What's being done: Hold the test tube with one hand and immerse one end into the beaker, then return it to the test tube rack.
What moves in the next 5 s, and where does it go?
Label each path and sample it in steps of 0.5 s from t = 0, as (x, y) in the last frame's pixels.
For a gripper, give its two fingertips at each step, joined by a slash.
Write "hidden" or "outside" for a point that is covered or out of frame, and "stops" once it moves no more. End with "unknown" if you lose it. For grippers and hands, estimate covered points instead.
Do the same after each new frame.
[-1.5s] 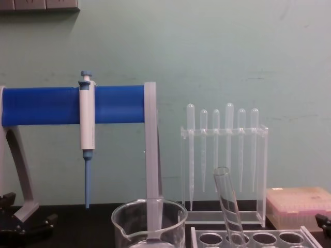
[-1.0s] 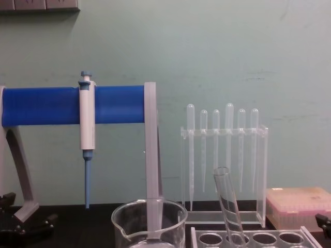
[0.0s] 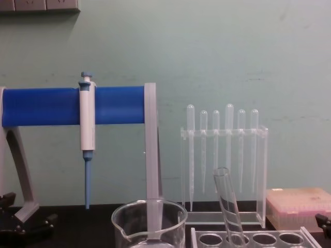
glass test tube: (234, 233) (234, 233) (234, 233) (234, 233) (234, 233) (234, 233) (234, 233) (234, 233) (234, 232) (233, 221) (232, 196)
robot's right gripper: (321, 220)/outside (327, 182)/outside outside outside (277, 247)/(280, 202) (233, 225)/(244, 186) (218, 228)/(231, 189) (217, 226)/(229, 190) (220, 216)/(226, 197) (224, 211)/(226, 202) (226, 191)/(230, 183)

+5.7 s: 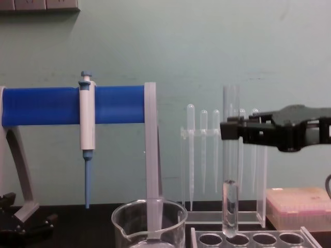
glass test tube: (231, 162) (235, 151) (238, 141) (240, 136) stops
robot's right gripper: (226, 132)/(231, 127) (230, 110)/(235, 106) (237, 106)/(242, 103) stops

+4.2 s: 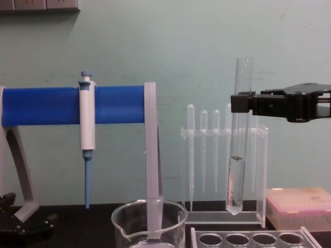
glass test tube: (239, 136) (239, 136) (239, 136) (239, 136) (239, 136) (228, 128) (181, 106) (158, 139) (157, 173) (156, 195) (158, 212)
robot's right gripper: (237, 106)/(242, 103) (237, 106)/(242, 103) (237, 106)/(242, 103) (237, 106)/(242, 103) (237, 106)/(242, 103) (231, 98)/(236, 95) (178, 73)/(185, 71) (152, 109)/(159, 105) (150, 142)/(157, 137) (151, 166)/(158, 161) (152, 185)/(159, 179)

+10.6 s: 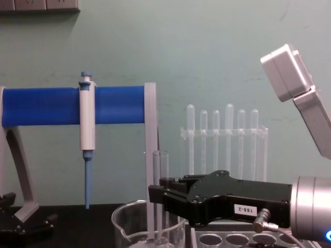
glass test tube: (161, 219) (161, 219) (161, 219) (161, 217) (159, 199) (158, 129) (186, 96) (240, 108) (250, 140) (256, 167) (256, 186)
robot's right gripper: (154, 194)/(162, 187) (154, 194)/(162, 187) (154, 194)/(162, 187) (154, 193)/(162, 187) (152, 178)/(160, 172) (151, 94)/(159, 91) (183, 61)/(190, 58) (246, 82)/(252, 78) (258, 114)/(262, 110) (255, 139)/(260, 134) (254, 160)/(259, 154)

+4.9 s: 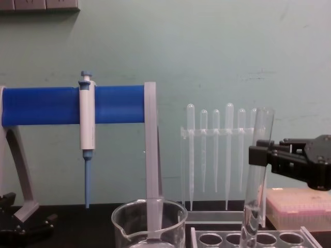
glass test tube: (256, 183) (255, 199) (254, 212) (254, 220) (253, 224) (252, 232) stops
robot's right gripper: (254, 156)/(259, 150) (252, 174)/(256, 168) (251, 188)/(256, 182) (251, 200)/(256, 193) (251, 203)/(256, 196) (246, 207)/(258, 190) (242, 195)/(264, 168) (262, 124)/(295, 119) (303, 148)/outside (304, 167)/outside (304, 168)/outside

